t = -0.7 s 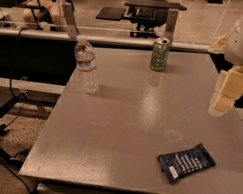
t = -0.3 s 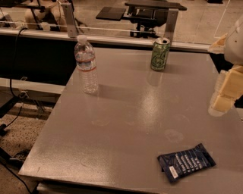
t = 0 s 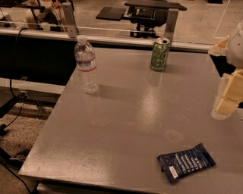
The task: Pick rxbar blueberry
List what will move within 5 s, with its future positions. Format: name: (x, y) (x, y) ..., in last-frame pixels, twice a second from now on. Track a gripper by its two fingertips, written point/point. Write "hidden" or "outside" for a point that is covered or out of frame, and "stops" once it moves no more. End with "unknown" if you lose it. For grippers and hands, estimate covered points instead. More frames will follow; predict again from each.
dark blue snack bar: (186, 163) (186, 163) (186, 163) (186, 163) (186, 163) (186, 163) (186, 163) (186, 163) (186, 163) (185, 160) (184, 148)
robot gripper: (209, 52)/(218, 118) (203, 70)/(224, 139) (197, 86)/(227, 156) (192, 101)/(228, 172) (187, 116)/(230, 188) (183, 123)/(226, 192) (182, 132)/(216, 189) (183, 139)/(206, 182) (185, 144)/(202, 175) (186, 145)/(198, 169) (187, 133)/(197, 157)

